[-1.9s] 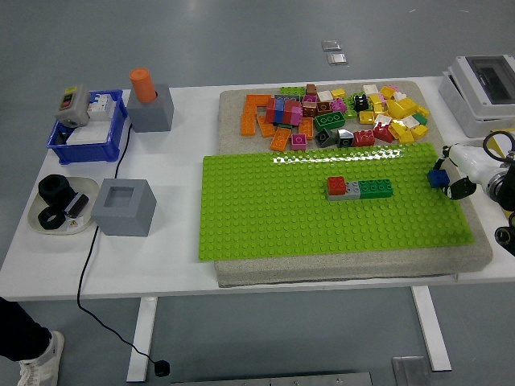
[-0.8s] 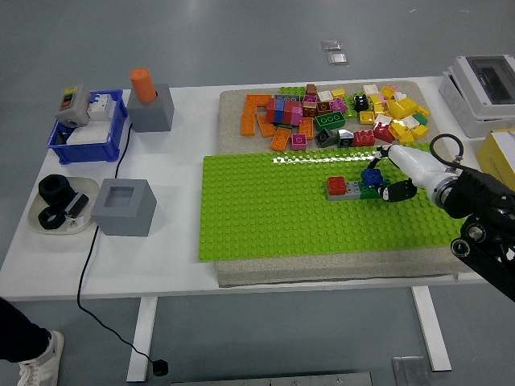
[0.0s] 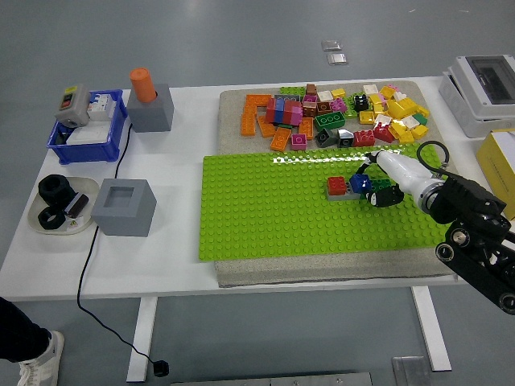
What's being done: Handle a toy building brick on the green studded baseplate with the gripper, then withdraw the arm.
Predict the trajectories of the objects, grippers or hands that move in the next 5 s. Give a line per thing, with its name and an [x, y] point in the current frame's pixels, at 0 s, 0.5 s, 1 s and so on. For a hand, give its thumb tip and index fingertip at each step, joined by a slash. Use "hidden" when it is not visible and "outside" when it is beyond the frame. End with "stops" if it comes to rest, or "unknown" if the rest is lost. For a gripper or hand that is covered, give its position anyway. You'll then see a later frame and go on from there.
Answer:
white and black robot hand: [366, 193]/[357, 173] [361, 194]/[353, 174] [358, 195]/[351, 175] [358, 195]/[351, 175] [358, 195]/[352, 175] [358, 195]/[352, 175] [357, 194]/[350, 175] [356, 194]/[350, 175] [355, 194]/[349, 175] [352, 195]/[348, 173] [334, 194]/[340, 153]

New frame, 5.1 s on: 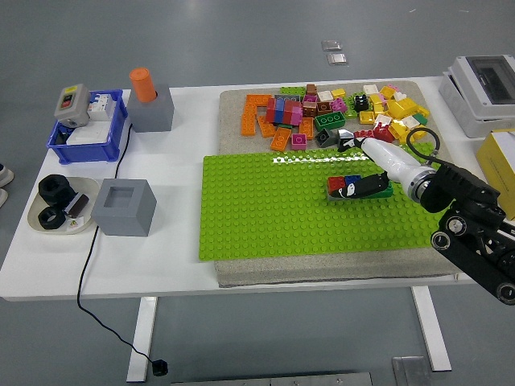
brown square toy brick: [309, 109] [309, 109] [309, 109] [309, 109] [309, 109] [309, 109] [335, 109] [394, 119] [418, 158] stops
white and black robot hand: [331, 194]/[339, 150] [338, 196]/[355, 168] [336, 202]/[352, 179] [336, 204]/[352, 183] [335, 200]/[352, 181] [337, 201]/[353, 182] [342, 192]/[358, 174] [354, 173]/[370, 155] [389, 153]/[408, 131] [417, 153]/[433, 124] [431, 148]/[430, 127]
human hand on the right: outside outside outside outside outside [151, 12]/[159, 16] [326, 94]/[338, 102] [388, 105]/[401, 108] [363, 99]/[372, 100] [152, 35]/[163, 35] outside
human hand on the left: outside outside outside outside outside outside outside [83, 3]/[82, 14] [76, 0]/[71, 3] outside outside

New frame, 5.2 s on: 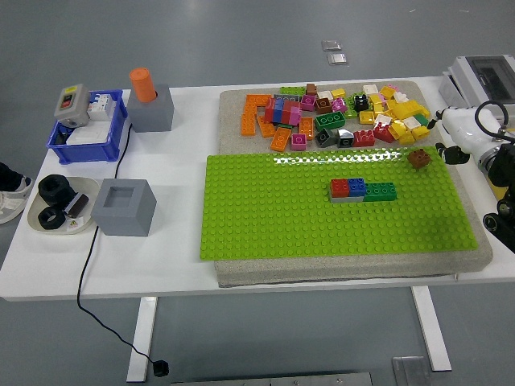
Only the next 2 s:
white and black robot hand: [437, 146]/[428, 128] [426, 156]/[416, 138] [424, 164]/[414, 140] [424, 170]/[414, 144] [425, 172]/[415, 146]

